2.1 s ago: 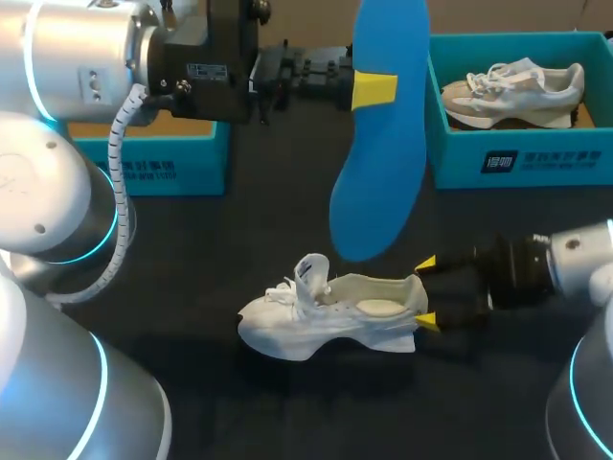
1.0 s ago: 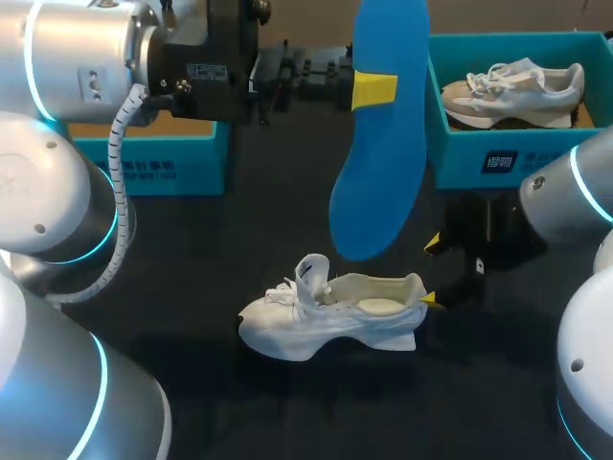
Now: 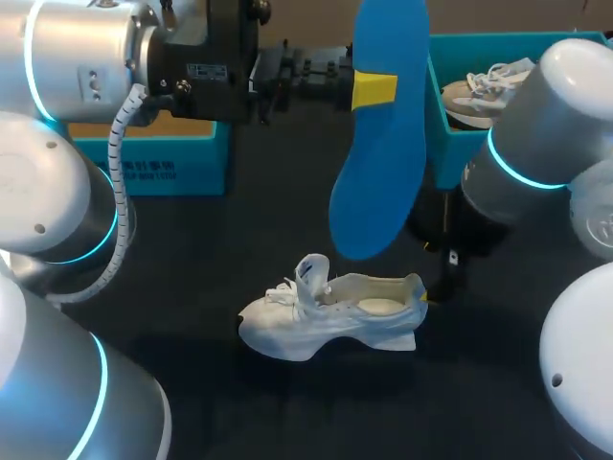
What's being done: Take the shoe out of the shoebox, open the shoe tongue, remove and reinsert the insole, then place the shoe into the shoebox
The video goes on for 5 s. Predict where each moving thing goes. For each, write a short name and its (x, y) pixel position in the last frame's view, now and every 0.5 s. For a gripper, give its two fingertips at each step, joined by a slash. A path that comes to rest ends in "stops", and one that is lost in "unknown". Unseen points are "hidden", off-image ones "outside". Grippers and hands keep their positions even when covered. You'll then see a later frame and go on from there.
white sneaker: (333, 314) (333, 314) (333, 314) (333, 314) (333, 314) (333, 314) (334, 313) (334, 311) (336, 309) (340, 306) (343, 302)
robot's right gripper: (428, 300)/(431, 254) (424, 300)/(427, 254) (418, 301)/(420, 255) (390, 287)/(389, 241) (366, 294)/(364, 249) (361, 307)/(359, 264) (357, 302)/(356, 283) (358, 295)/(358, 294) (362, 289)/(362, 287) (372, 290)/(373, 289) (370, 295)/(371, 294)

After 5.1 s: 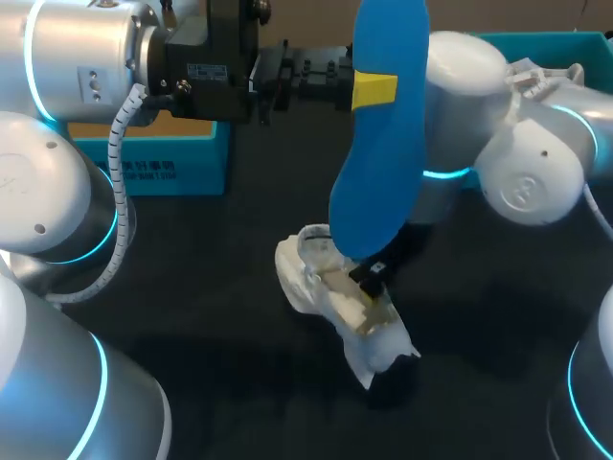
robot's right gripper: (371, 302)/(372, 301) (374, 303)/(376, 303) (372, 305)/(374, 305) (371, 311)/(373, 311) (368, 316)/(369, 316) (364, 319)/(366, 319) (347, 309)/(373, 315) (372, 289)/(406, 310) (393, 252)/(413, 282) (424, 214)/(429, 250) (419, 198)/(422, 238)

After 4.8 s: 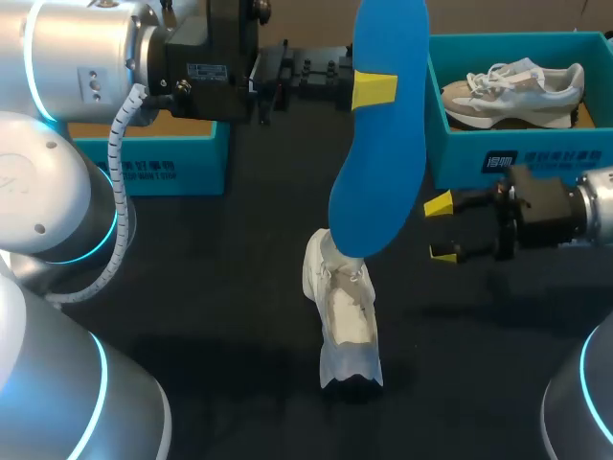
blue and black insole: (383, 127) (383, 127) (372, 113) (360, 99) (351, 93) (355, 107) (348, 109) (345, 124) (343, 140) (344, 141) (345, 150)
robot's left gripper: (396, 85)/(396, 87) (396, 85)/(396, 87) (385, 81)/(386, 83) (366, 75)/(366, 79) (362, 77)/(362, 81) (355, 93)/(354, 98) (344, 105)/(344, 109) (342, 112)/(342, 115) (337, 150)/(336, 152) (336, 155)/(335, 157) (339, 170)/(339, 172)
robot's right gripper: (425, 214)/(430, 251) (412, 172)/(413, 217) (405, 166)/(405, 212) (406, 166)/(405, 212) (406, 166)/(405, 212) (406, 166)/(405, 212) (417, 151)/(407, 197) stops

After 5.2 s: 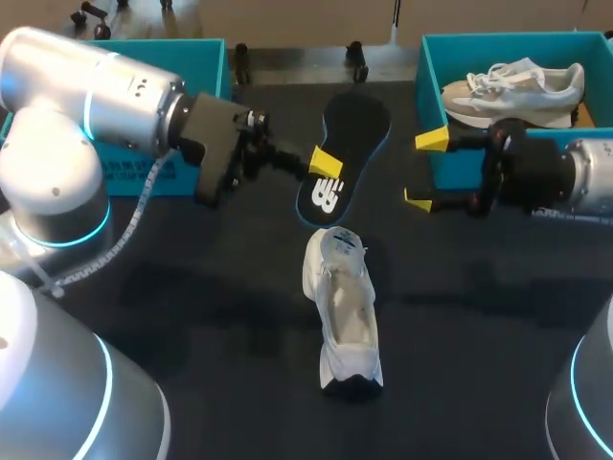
blue and black insole: (345, 157) (344, 165) (344, 168) (344, 168) (344, 168) (344, 168) (344, 168) (344, 166) (345, 165) (347, 173) (351, 195)
robot's left gripper: (339, 172)/(339, 174) (341, 178)/(341, 179) (341, 177)/(341, 179) (341, 177)/(340, 179) (341, 177)/(341, 178) (342, 177)/(341, 178) (342, 177)/(341, 178) (342, 177)/(341, 178) (342, 176)/(341, 179) (334, 164)/(321, 194) (297, 129)/(268, 168)
robot's right gripper: (415, 146)/(406, 192) (411, 127)/(401, 175) (392, 119)/(386, 171) (374, 117)/(371, 158) (364, 116)/(362, 162) (357, 121)/(356, 158) (354, 127)/(354, 147) (356, 129)/(356, 143) (355, 139)/(355, 142) (358, 149)/(358, 151) (359, 173)/(360, 175)

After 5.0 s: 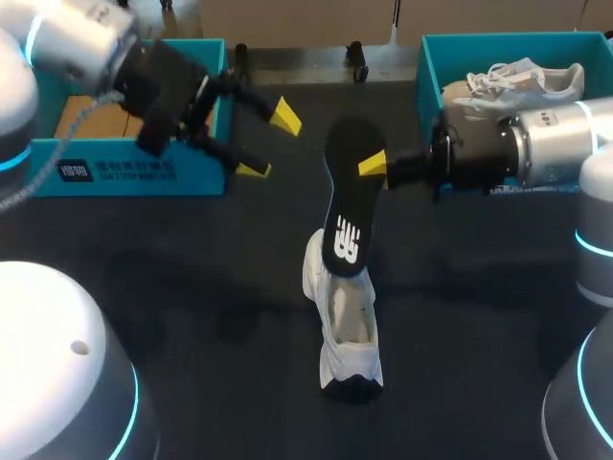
blue and black insole: (351, 195) (351, 208) stops
robot's left gripper: (297, 129)/(268, 168) (294, 85)/(251, 123) (306, 72)/(253, 105) (347, 51)/(283, 72) (365, 57)/(297, 53) (378, 60)/(311, 61) (339, 61)/(278, 76) (324, 57)/(276, 89) (296, 73)/(259, 108) (280, 107)/(260, 144) (282, 106)/(267, 146)
robot's right gripper: (359, 173)/(360, 175) (358, 189)/(358, 191) stops

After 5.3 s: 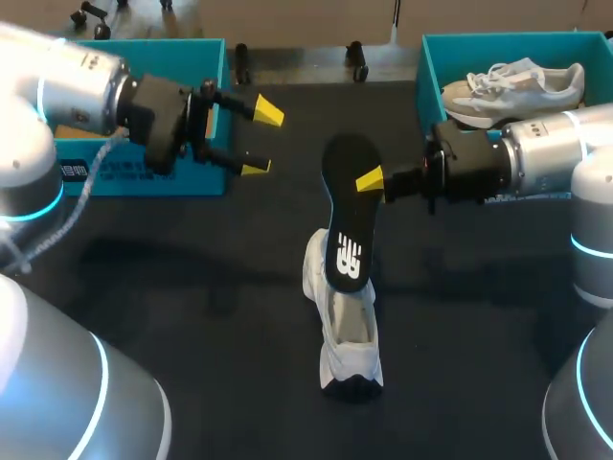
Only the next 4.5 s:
robot's left gripper: (281, 124)/(269, 166) (278, 138)/(269, 179) (297, 144)/(291, 188) (317, 147)/(312, 190) (338, 152)/(332, 185) (348, 156)/(345, 179) (352, 158)/(349, 175) (351, 167)/(350, 174) stops

